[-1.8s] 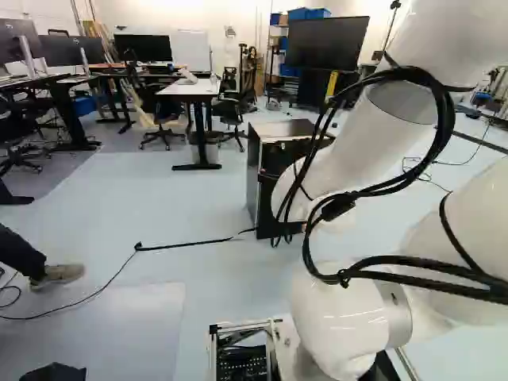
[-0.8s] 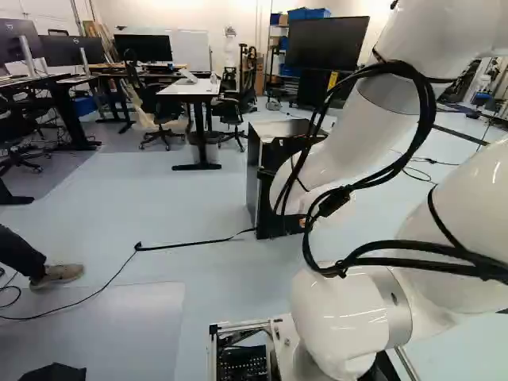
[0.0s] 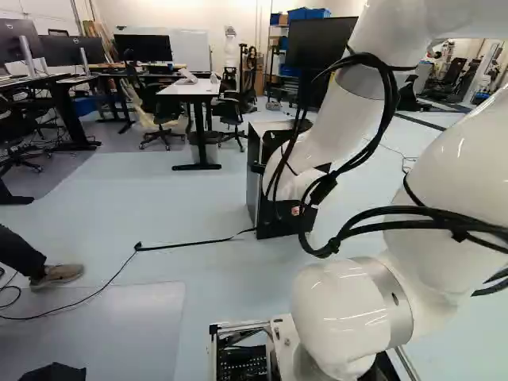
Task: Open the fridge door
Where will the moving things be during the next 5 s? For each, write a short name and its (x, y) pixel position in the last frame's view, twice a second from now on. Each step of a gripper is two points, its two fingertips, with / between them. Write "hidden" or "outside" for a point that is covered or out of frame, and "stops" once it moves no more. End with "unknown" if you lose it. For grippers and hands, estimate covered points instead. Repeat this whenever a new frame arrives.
robot gripper: (275, 160)/(307, 160) (268, 156)/(300, 156) (263, 150)/(293, 151) (257, 146)/(287, 147) (253, 143)/(280, 145) (249, 141)/(274, 144) (246, 141)/(269, 145) (245, 141)/(265, 147) (246, 142)/(262, 151) (249, 144)/(262, 155) (254, 143)/(264, 156)

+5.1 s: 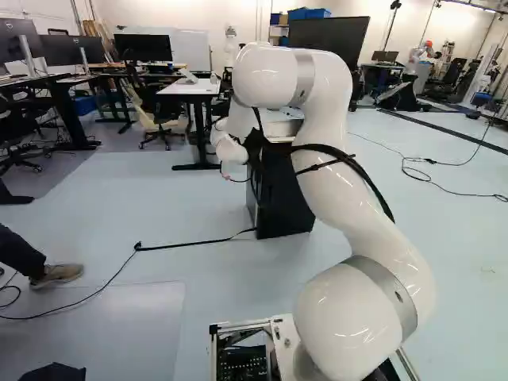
black mini fridge door: (291, 188) (291, 188) (291, 188) (291, 188) (291, 188) (294, 194) (296, 197) (300, 200) (310, 204) (323, 207) (332, 208)
black strap with cord: (140, 248) (140, 248) (140, 248) (140, 248) (140, 248) (140, 248) (140, 248) (140, 248) (143, 249) (154, 252) (164, 255)
robot gripper: (256, 143)/(264, 156) (260, 142)/(268, 156) (266, 140)/(272, 155) (271, 140)/(277, 155) (277, 141)/(284, 157) (286, 144)/(293, 161) (296, 148)/(303, 166) (308, 153)/(314, 171) (322, 157)/(328, 176) (333, 159)/(340, 179) (341, 159)/(348, 179)

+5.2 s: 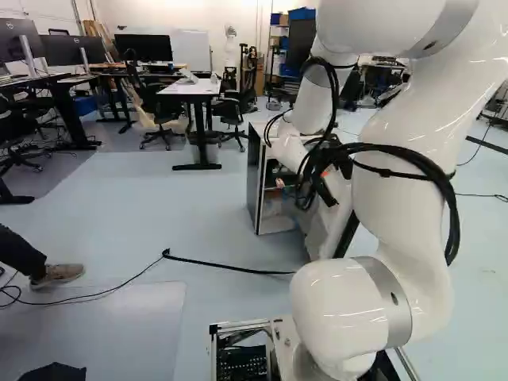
black mini fridge door: (334, 208) (335, 208) (335, 208) (336, 208) (343, 207) (349, 206) (353, 205) stops
black strap with cord: (167, 256) (167, 256) (167, 256) (167, 256) (173, 258) (182, 261) (189, 264) (194, 267) stops
robot gripper: (344, 159)/(350, 179) (349, 154)/(355, 174) (357, 151)/(363, 170) (366, 150)/(373, 168) (376, 150)/(383, 167) (384, 152)/(393, 167) (389, 154)/(398, 168) (391, 155)/(402, 168) (384, 152)/(396, 165) (373, 148)/(388, 161) (360, 146)/(379, 158)

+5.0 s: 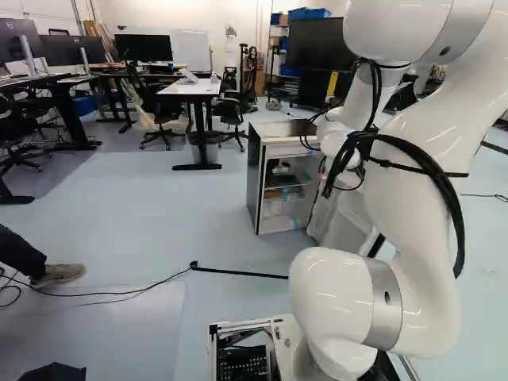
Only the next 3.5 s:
robot gripper: (360, 146)/(379, 158) (351, 147)/(372, 157) (342, 148)/(365, 157) (332, 149)/(358, 157) (320, 153)/(348, 159) (308, 157)/(339, 161) (297, 163)/(330, 165) (290, 167)/(324, 168)

